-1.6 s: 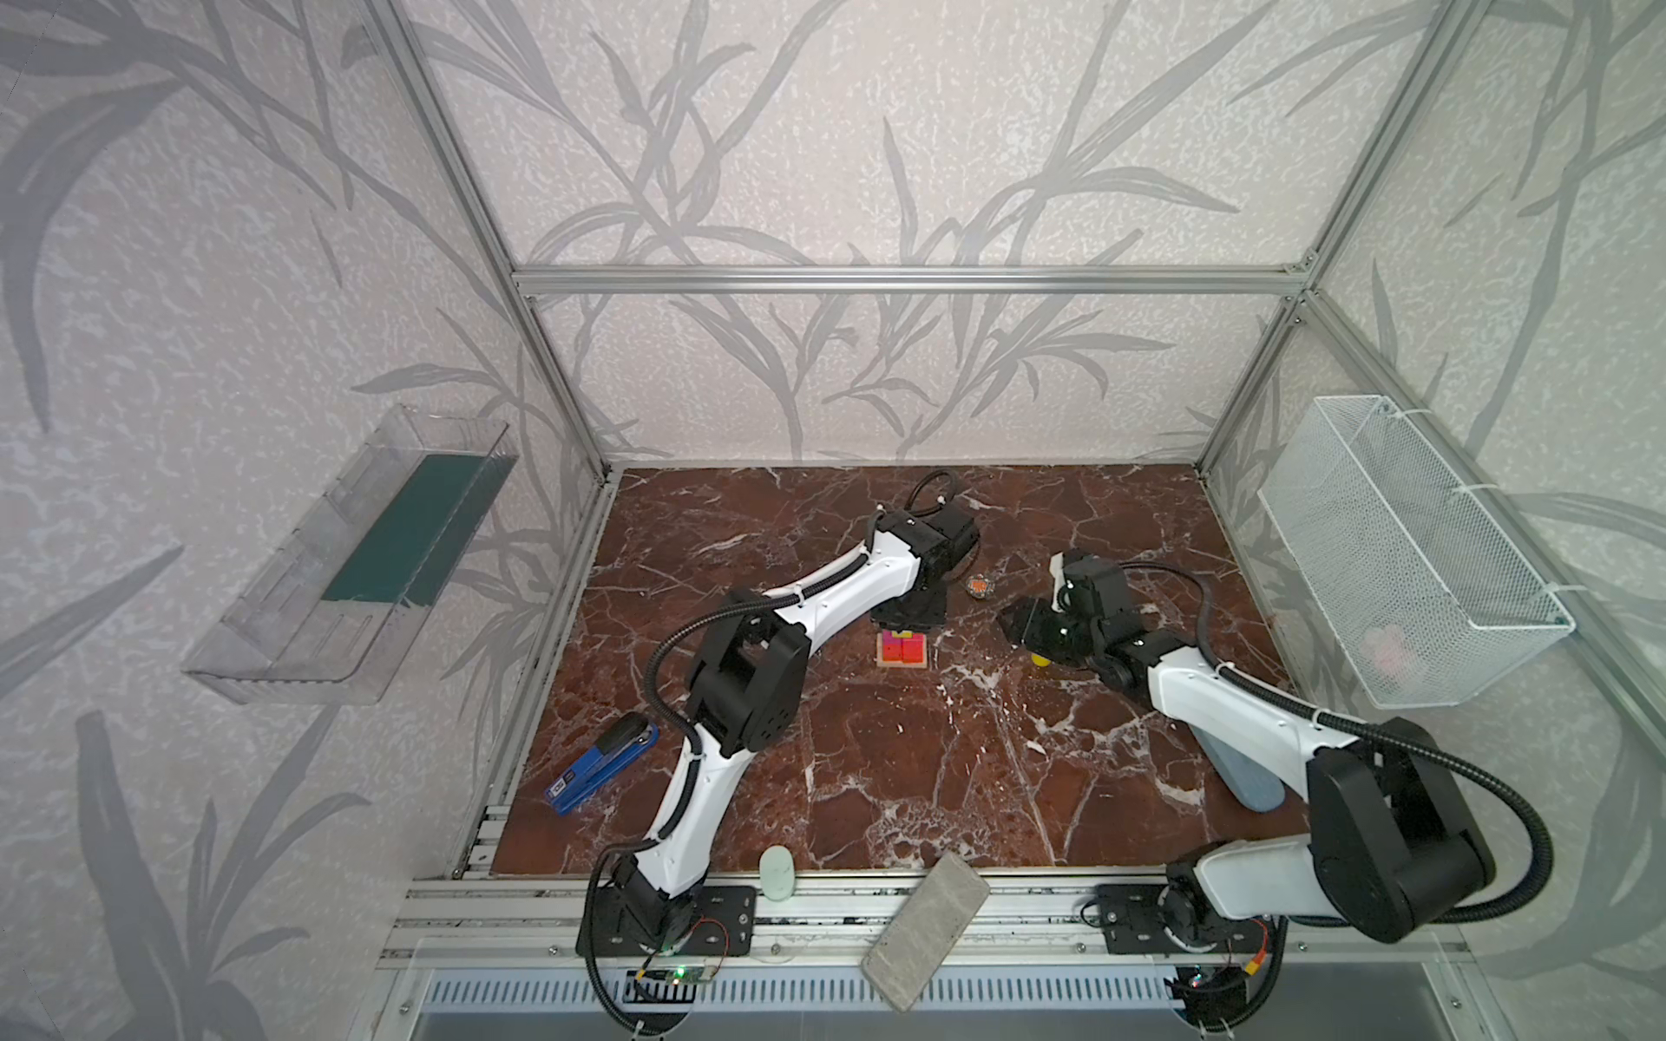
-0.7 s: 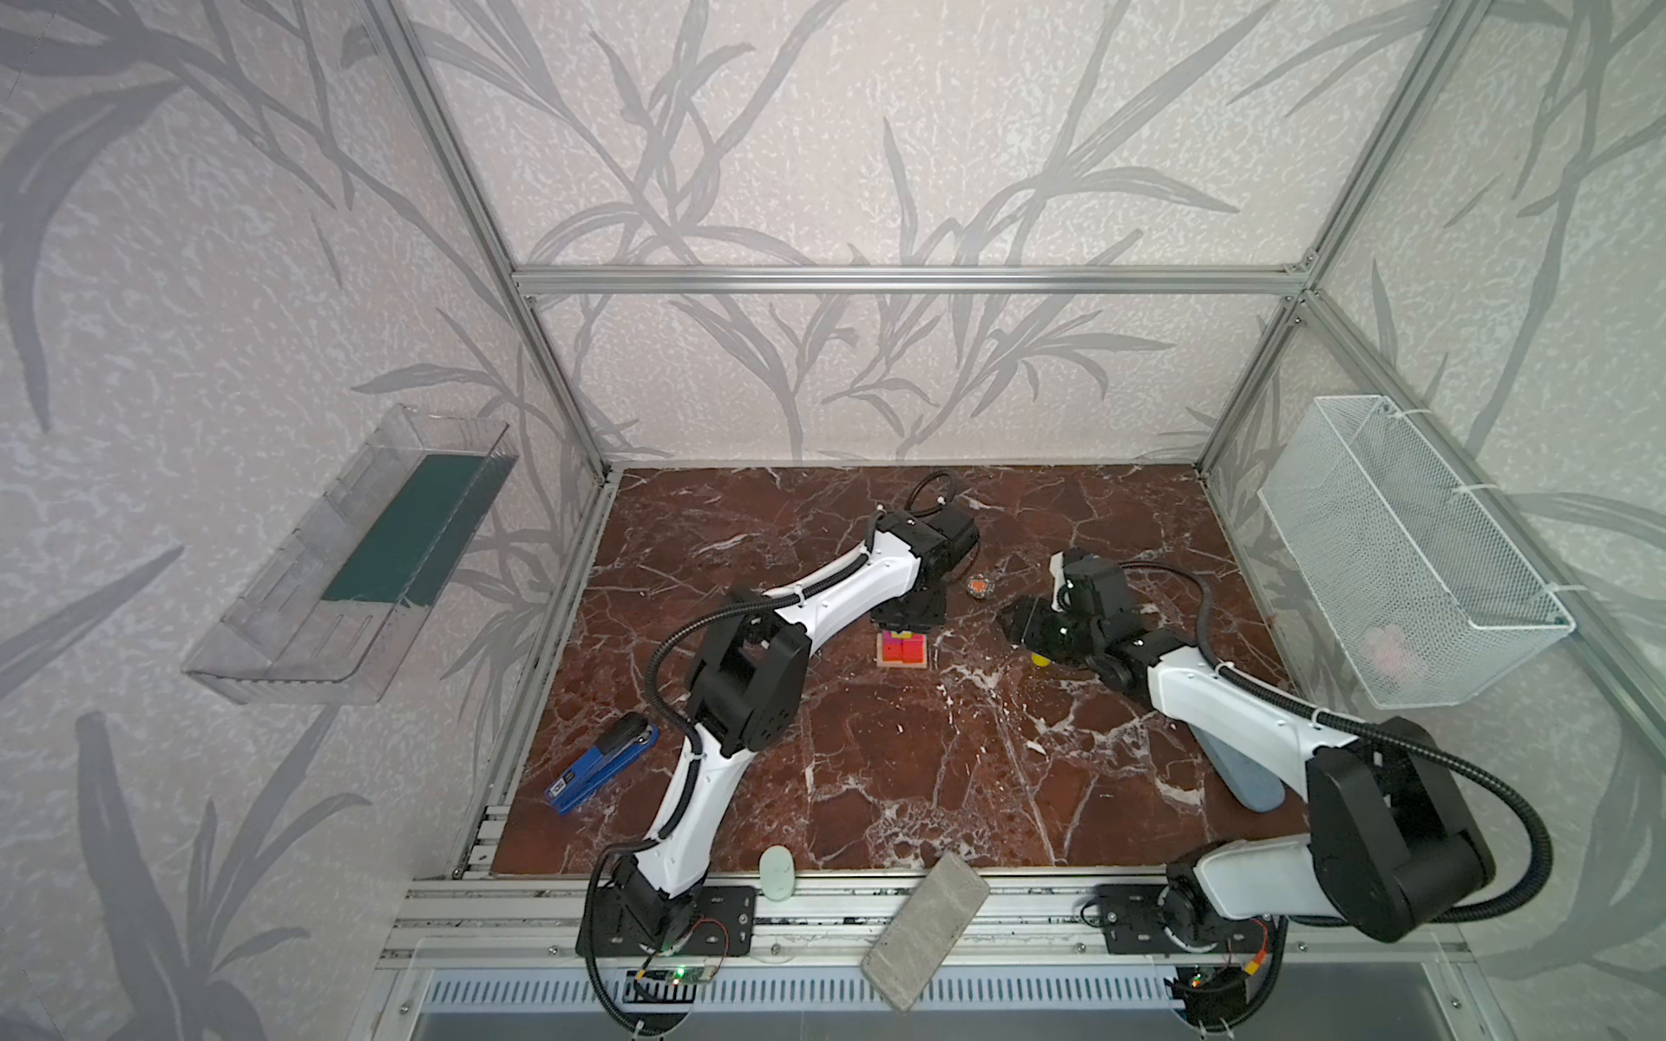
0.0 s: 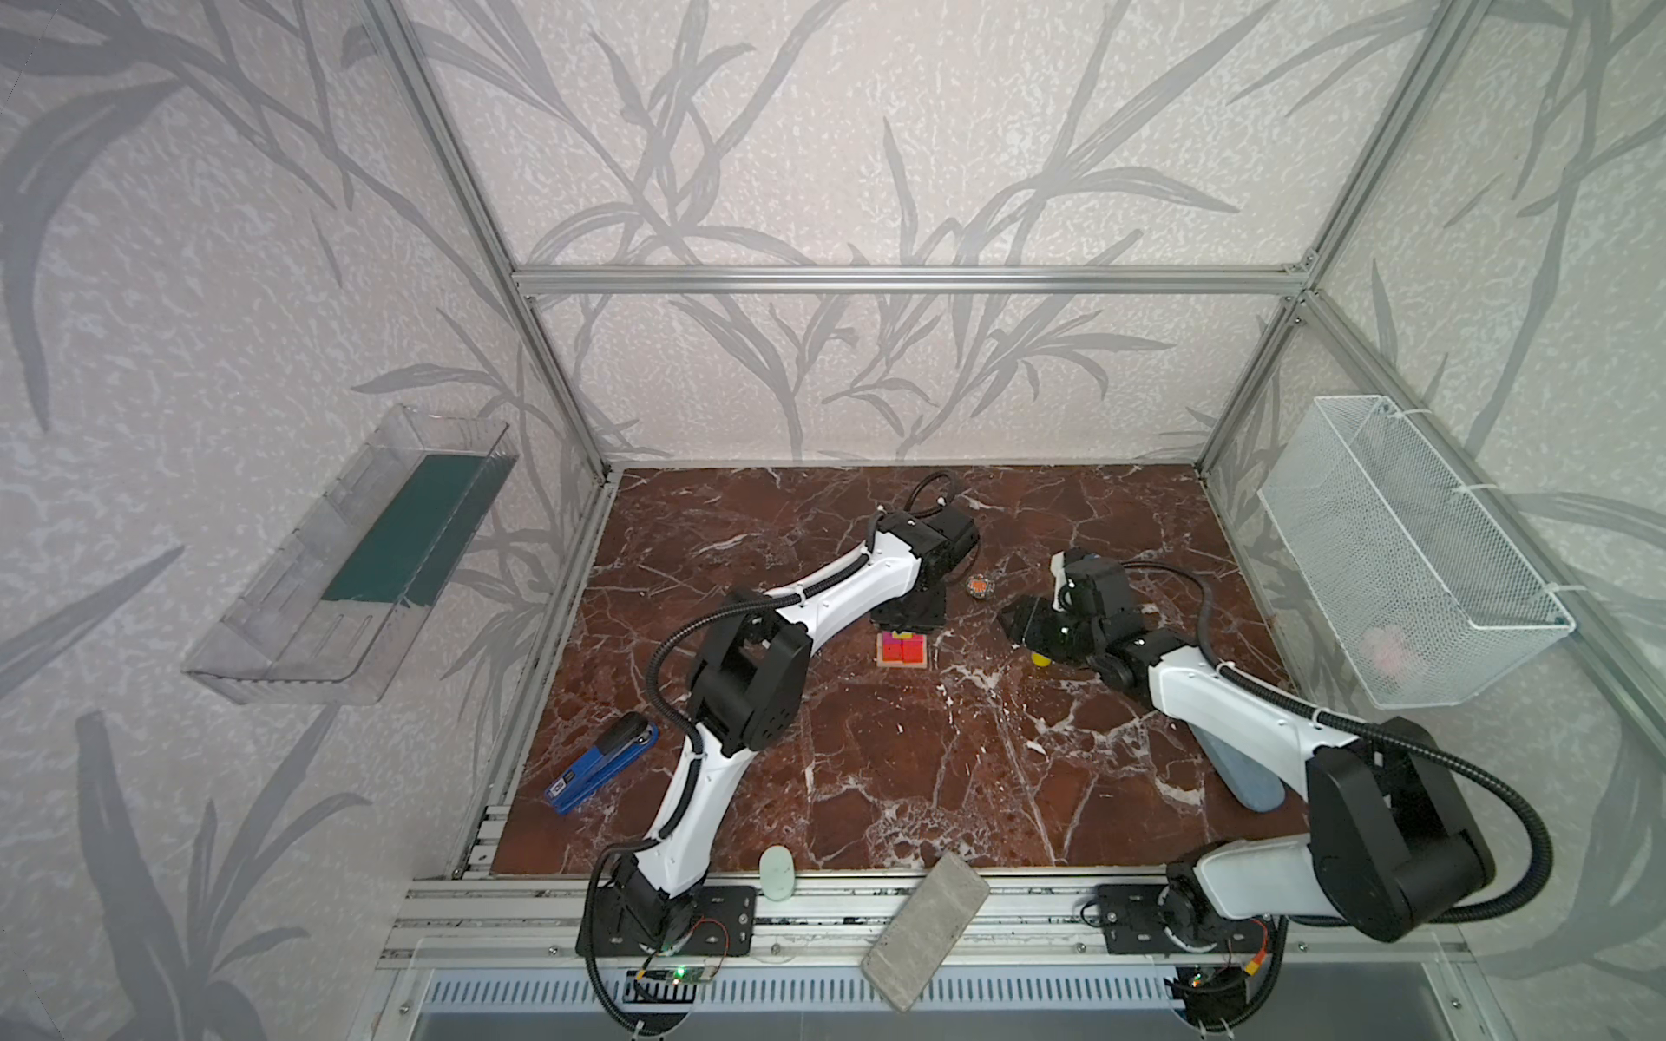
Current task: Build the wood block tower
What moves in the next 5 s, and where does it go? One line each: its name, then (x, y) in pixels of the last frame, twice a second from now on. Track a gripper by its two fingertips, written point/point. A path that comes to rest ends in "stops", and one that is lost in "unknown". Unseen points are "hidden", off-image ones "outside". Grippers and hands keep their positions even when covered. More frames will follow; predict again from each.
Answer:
robot's left gripper: (895, 626)/(915, 628) (893, 627)/(916, 629) (891, 628)/(915, 630) (891, 619)/(916, 621) (902, 593)/(926, 594) (872, 557)/(896, 556) (799, 588)/(839, 586) (747, 592)/(812, 587) (755, 602)/(817, 598) (793, 617)/(845, 616) (802, 602)/(852, 603)
robot's right gripper: (999, 615)/(1025, 627) (999, 616)/(1025, 629) (1000, 617)/(1026, 629) (998, 616)/(1026, 630) (996, 618)/(1025, 632) (993, 627)/(1024, 641) (993, 632)/(1029, 644) (979, 629)/(1031, 640) (973, 623)/(1034, 632) (949, 612)/(1017, 615) (974, 623)/(1046, 623)

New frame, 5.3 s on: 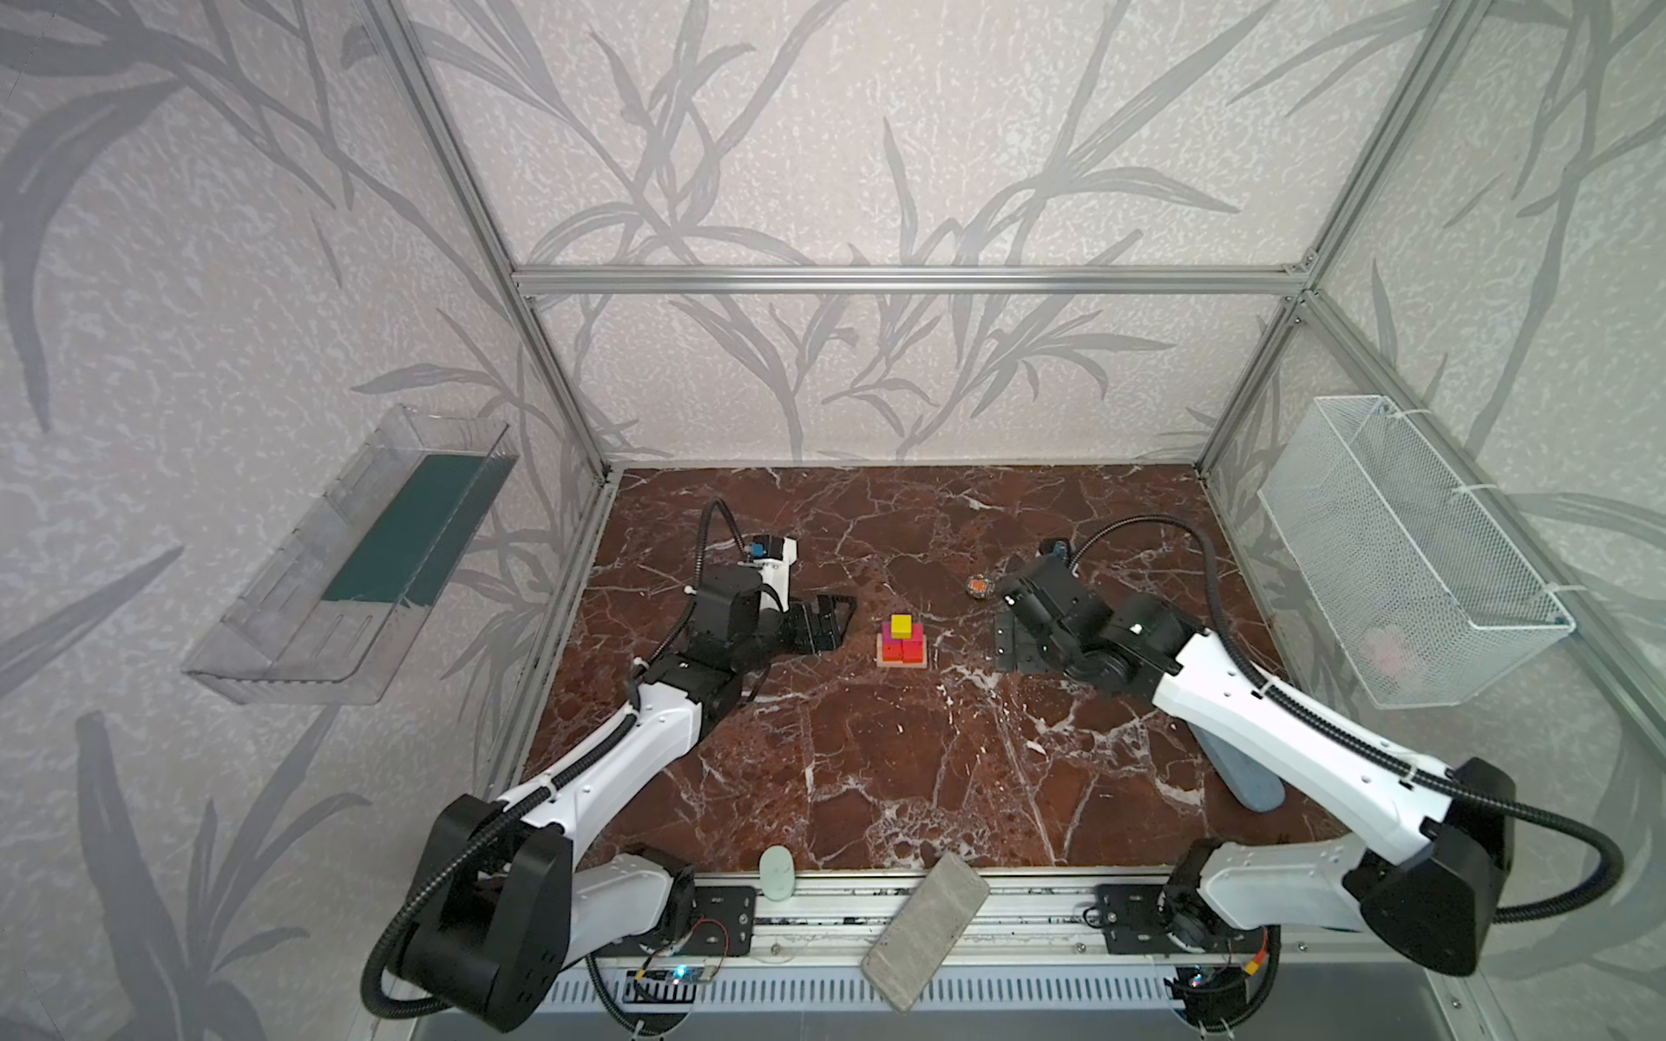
robot's left gripper: (804, 603)/(854, 603) (795, 592)/(847, 593) (762, 588)/(822, 591) (746, 589)/(809, 592) stops
robot's right gripper: (1006, 634)/(1082, 633) (1049, 644)/(1125, 644) (1037, 661)/(1101, 656) (1024, 662)/(1082, 660) (1014, 658)/(1067, 657) (1019, 654)/(1063, 655) stops

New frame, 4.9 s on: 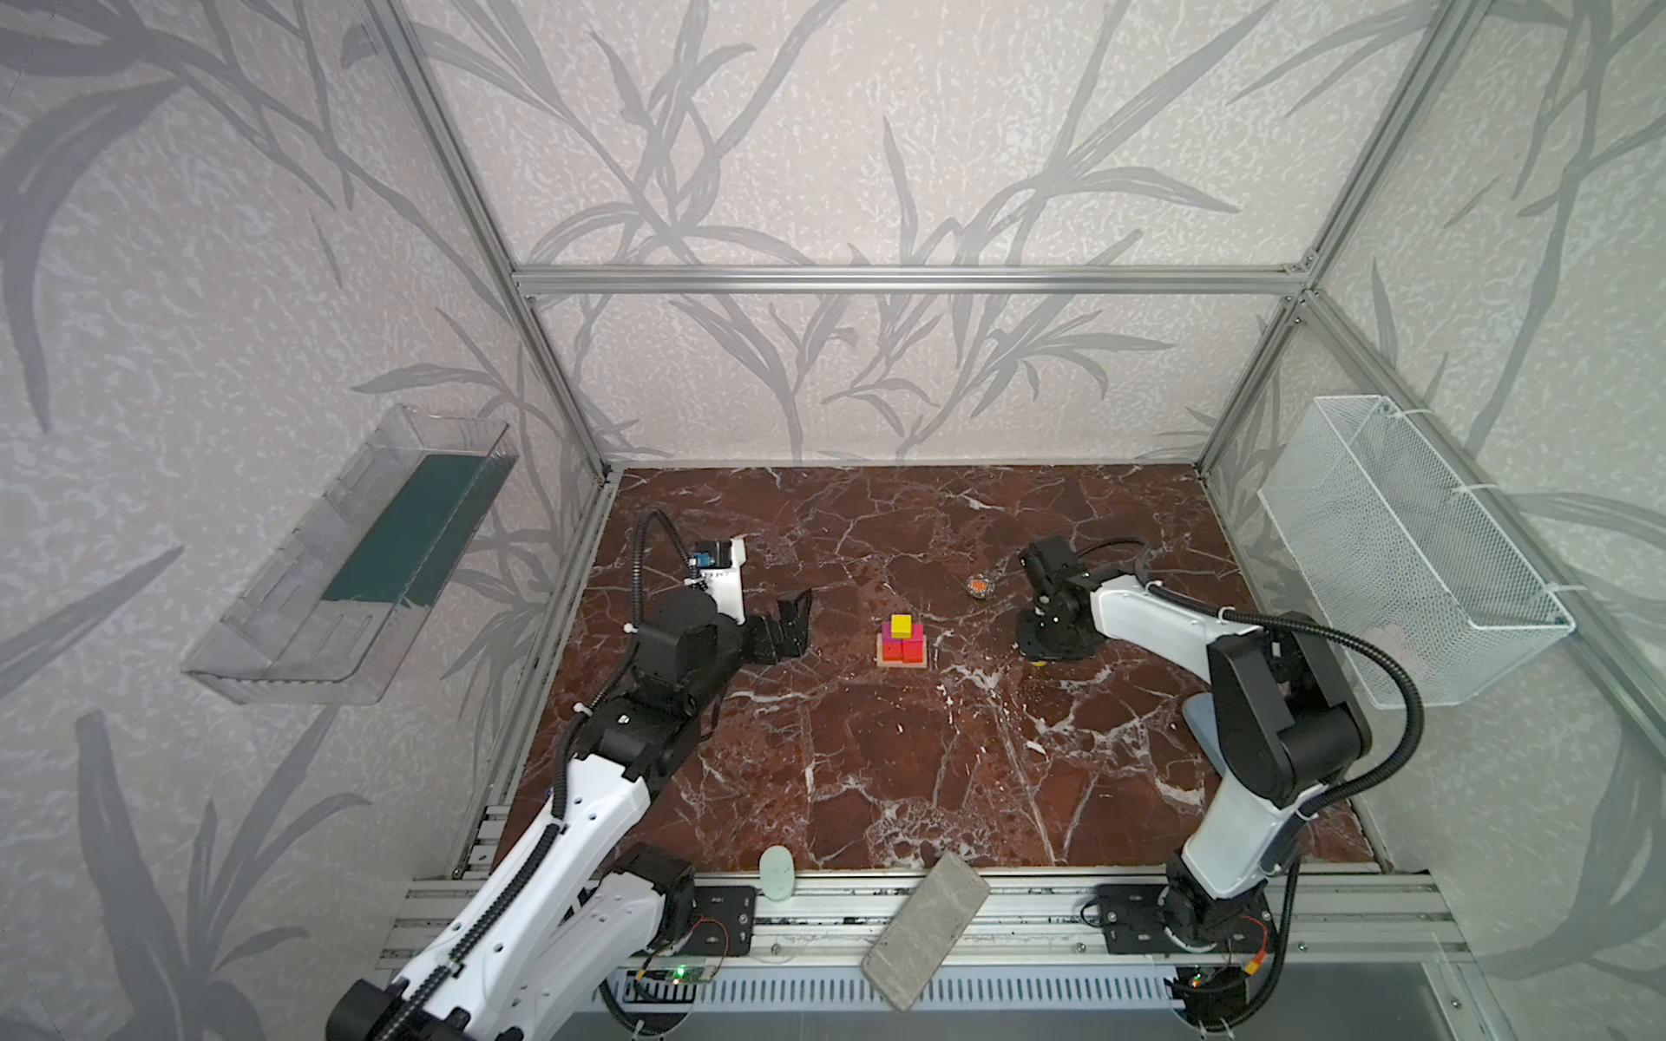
robot's left gripper: (744, 590)/(808, 593) (743, 590)/(808, 593) (749, 596)/(813, 598) (757, 609)/(818, 611) (762, 610)/(821, 612) (770, 612)/(826, 613) (790, 619)/(839, 618) (768, 605)/(821, 608) (747, 602)/(803, 605) (737, 607)/(794, 609) (729, 610)/(788, 611)
robot's right gripper: (1029, 650)/(1051, 651) (1030, 653)/(1049, 654) (1026, 631)/(1045, 631) (990, 628)/(1011, 624) (960, 622)/(982, 617) (927, 604)/(948, 599) (917, 598)/(939, 591) (925, 596)/(946, 587) (913, 583)/(933, 575) stops

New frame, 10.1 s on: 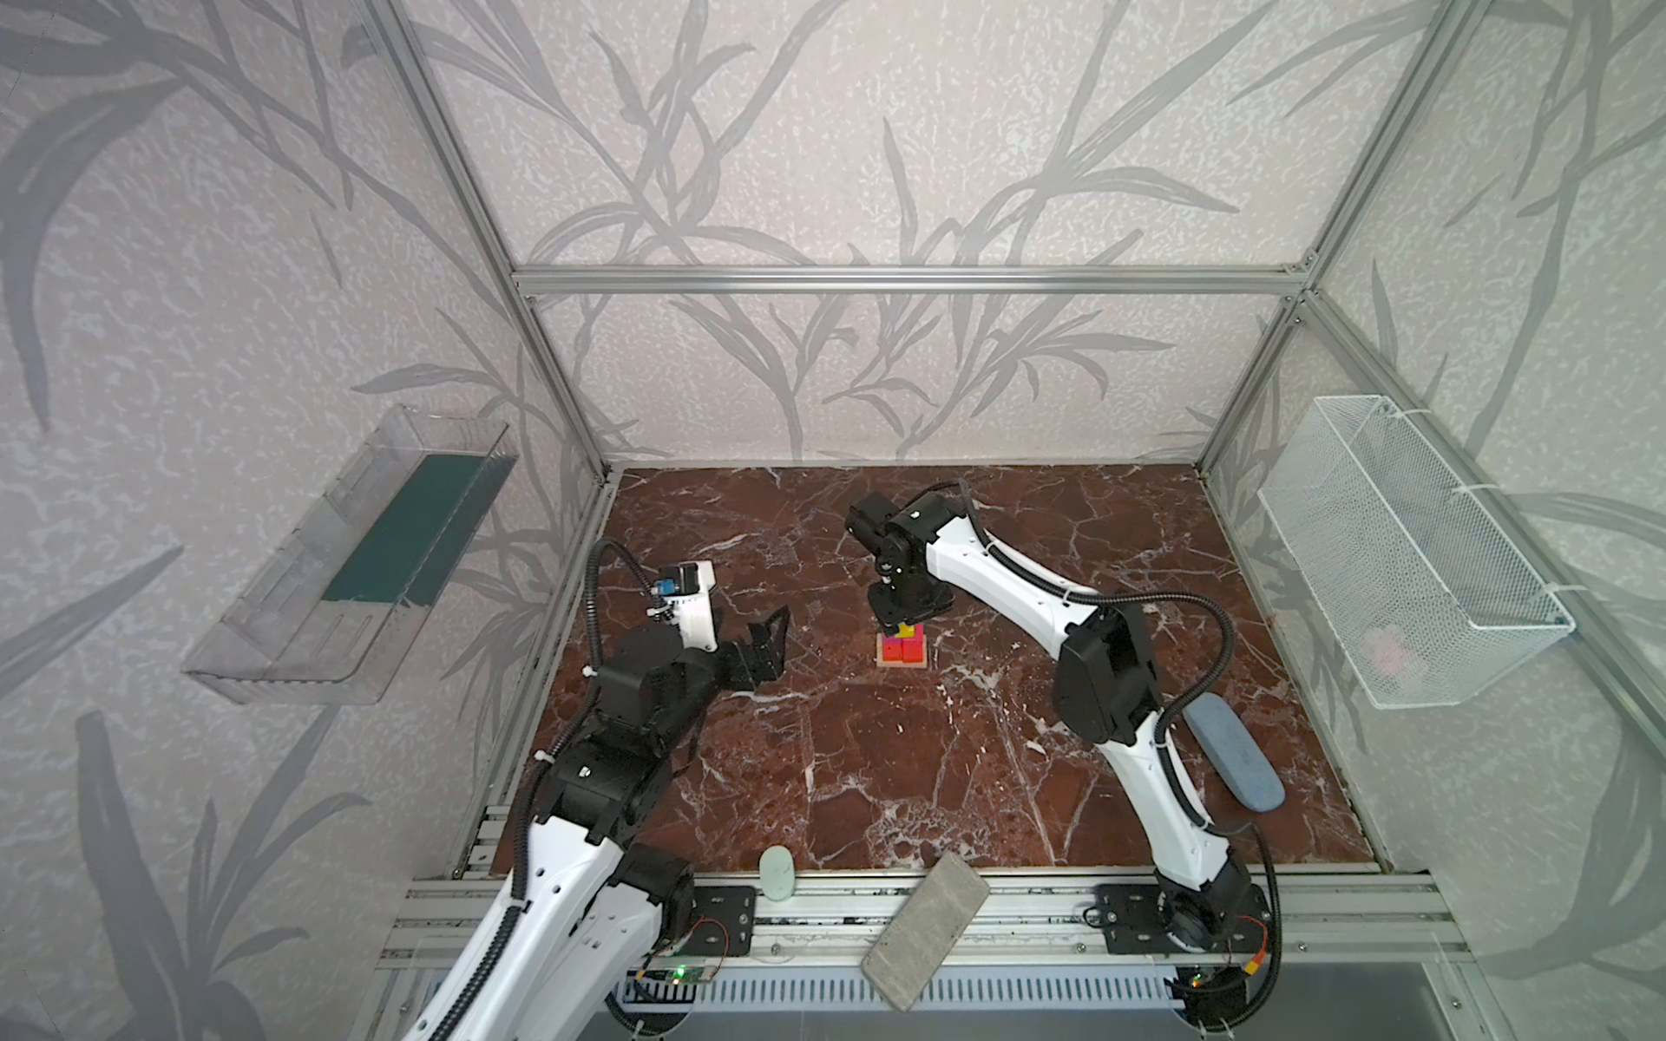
robot's left gripper: (726, 610)/(785, 610) (726, 610)/(786, 610) (773, 619)/(789, 619) (798, 619)/(799, 619) stops
robot's right gripper: (889, 629)/(924, 615) (892, 625)/(938, 608) (951, 638)/(955, 637) (937, 632)/(939, 632) (925, 631)/(926, 631) stops

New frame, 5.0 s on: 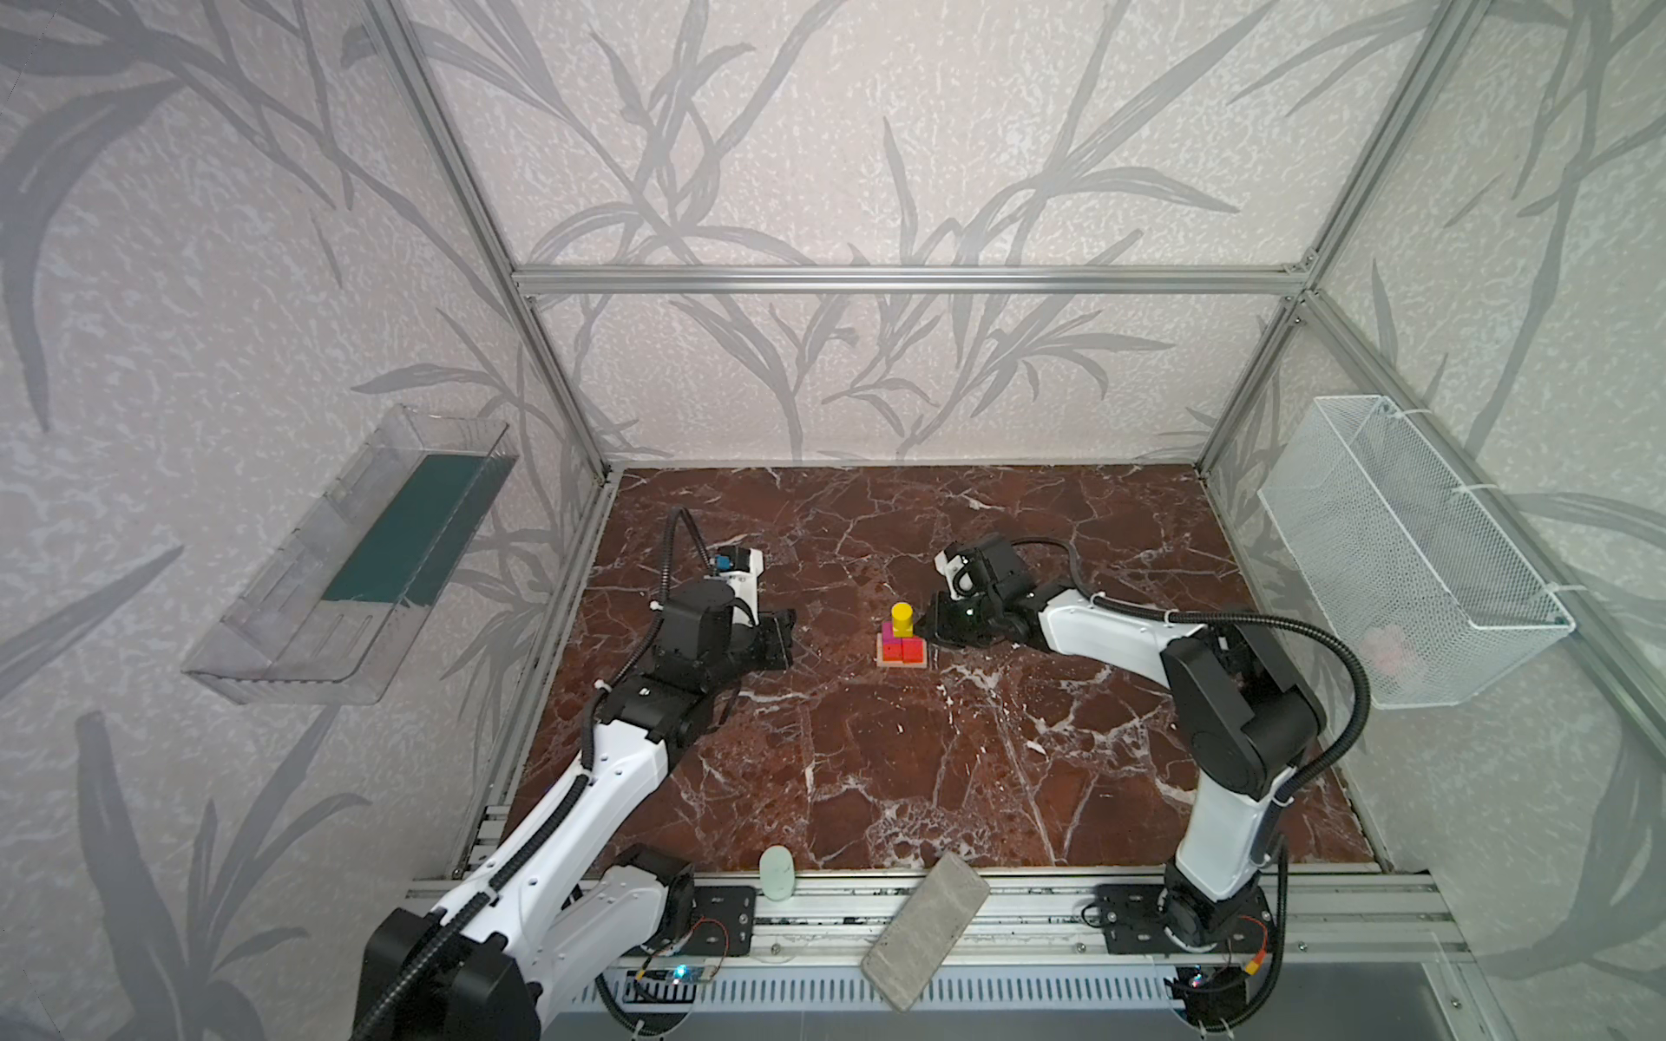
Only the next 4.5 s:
robot's left gripper: (794, 614)/(795, 614) (794, 614)/(795, 614) (790, 614)/(791, 614) (780, 616)/(781, 616) (727, 622)/(779, 620) (634, 641)/(704, 624) (635, 622)/(702, 606) (648, 617)/(713, 606) stops
robot's right gripper: (914, 630)/(915, 630) (914, 633)/(915, 633) (919, 630)/(921, 630) (966, 614)/(968, 614) (1057, 594)/(1101, 607) (1099, 608)/(1164, 620) (1097, 599)/(1161, 603) (1086, 597)/(1150, 594) (1072, 610)/(1132, 605) (1070, 609)/(1131, 603)

